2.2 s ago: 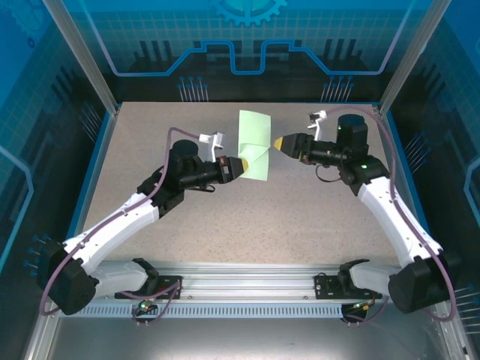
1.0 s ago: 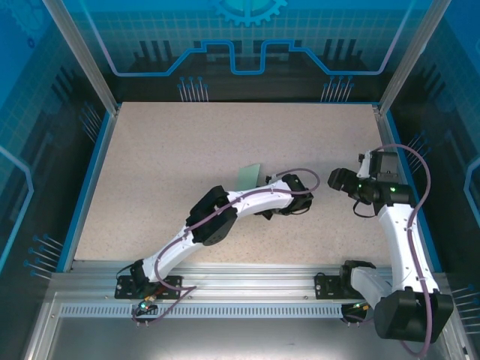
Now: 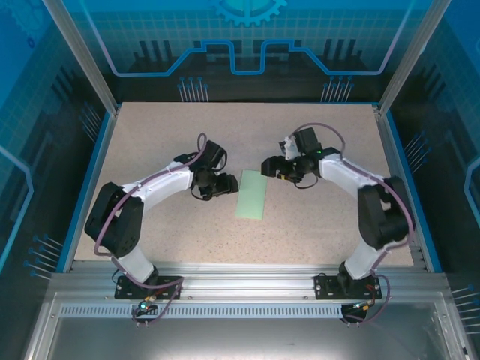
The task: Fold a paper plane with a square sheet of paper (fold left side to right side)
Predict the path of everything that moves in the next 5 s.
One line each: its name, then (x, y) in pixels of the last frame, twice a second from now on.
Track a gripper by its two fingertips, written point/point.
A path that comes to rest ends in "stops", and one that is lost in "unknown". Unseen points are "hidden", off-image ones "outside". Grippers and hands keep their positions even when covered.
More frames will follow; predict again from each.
robot's left gripper: (218, 195)/(234, 191) (226, 193)/(240, 187) (228, 199)/(241, 193) (235, 200)/(245, 195) (237, 199)/(245, 195) (237, 198)/(244, 195) (238, 197)/(241, 196) stops
robot's right gripper: (262, 172)/(278, 177) (252, 172)/(266, 175) (254, 174)/(267, 176) (255, 175)/(267, 176) (255, 175)/(267, 176) (255, 175)/(267, 176) (255, 175)/(267, 176) (254, 173)/(269, 175) (256, 211)/(272, 199) (246, 231)/(255, 214) (240, 219)/(244, 210)

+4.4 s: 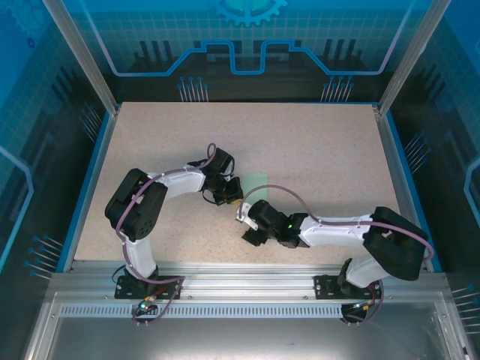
robot's left gripper: (241, 200)/(241, 200) (241, 199)/(241, 199) (239, 200)/(241, 199) (228, 186)/(235, 183) (253, 182)/(257, 180) (252, 187)/(256, 186) (252, 187)/(256, 186) (253, 187)/(256, 186) (253, 187)/(256, 186) (255, 182)/(259, 181) (261, 182)/(265, 181)
robot's right gripper: (247, 231)/(257, 214) (239, 220)/(245, 208) (242, 214)/(242, 214) (244, 215)/(244, 215) (244, 215)/(244, 215) (246, 216)/(246, 216) (252, 201)/(252, 201) (262, 198)/(262, 198) stops

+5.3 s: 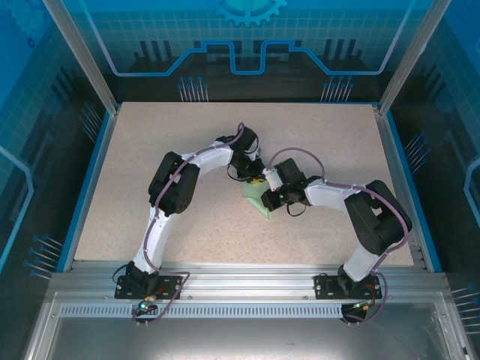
robot's left gripper: (261, 182)/(265, 181) (261, 182)/(264, 182) (261, 182)/(264, 182) (261, 182)/(264, 182) (257, 182)/(264, 180) (247, 176)/(253, 174) (255, 193)/(259, 191) (253, 200)/(257, 199) stops
robot's right gripper: (263, 201)/(263, 201) (267, 197)/(267, 197) (267, 198)/(267, 198) (267, 199)/(267, 199) (267, 199)/(267, 199) (266, 199)/(266, 199) (266, 199)/(266, 199) (266, 198)/(266, 198) (265, 198)/(269, 197) (259, 204)/(262, 204) (261, 213)/(264, 213)

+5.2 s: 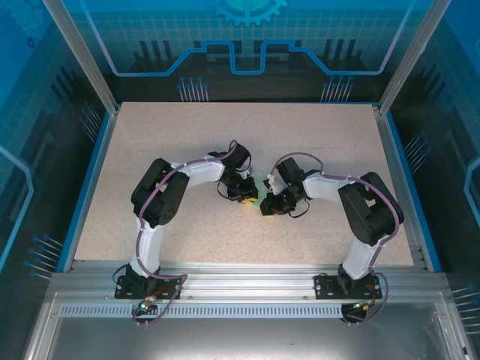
robot's left gripper: (252, 202)/(255, 201) (253, 202)/(256, 201) (254, 203)/(257, 202) (254, 203)/(257, 202) (254, 203)/(258, 202) (251, 200)/(255, 199) (261, 213)/(263, 212) (263, 213)/(265, 212) (263, 212)/(265, 212) (262, 212)/(263, 212) (251, 205)/(253, 205)
robot's right gripper: (262, 214)/(265, 214) (263, 216)/(266, 216) (269, 221)/(271, 221) (269, 211)/(269, 211) (271, 218)/(271, 218) stops

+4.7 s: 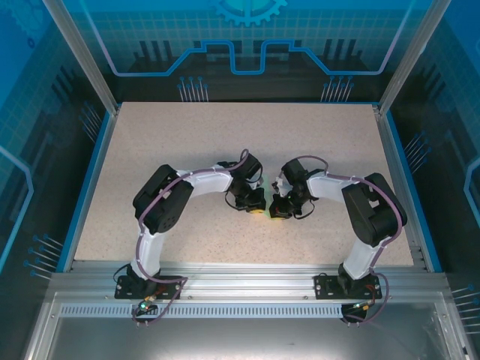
robot's left gripper: (260, 211)/(262, 211) (247, 202)/(249, 202) (235, 195)/(237, 195) (248, 198)/(250, 198) (252, 205)/(255, 205) (252, 205)/(254, 205) (252, 205)/(254, 205) (252, 205)/(254, 205) (245, 198)/(254, 197) (232, 195)/(245, 192) (234, 193)/(248, 190)
robot's right gripper: (272, 218)/(272, 218) (271, 217)/(271, 217) (271, 217)/(271, 217) (271, 217)/(271, 217) (272, 217)/(272, 217) (264, 207)/(264, 207) (265, 213)/(265, 213) (273, 220)/(273, 220) (273, 210)/(282, 210) (262, 200)/(269, 200) (265, 198)/(265, 198)

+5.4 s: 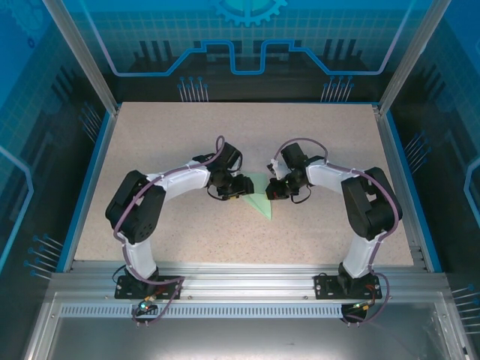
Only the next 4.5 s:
robot's left gripper: (238, 197)/(250, 193) (249, 195)/(253, 193) (252, 192)/(254, 192) stops
robot's right gripper: (268, 198)/(268, 198) (267, 197)/(268, 197) (269, 206)/(277, 202) (261, 216)/(269, 210) (263, 213)/(268, 210) (265, 214)/(269, 211) (267, 218)/(270, 215) (265, 216)/(272, 211) (263, 216)/(267, 212) (262, 215)/(267, 210)

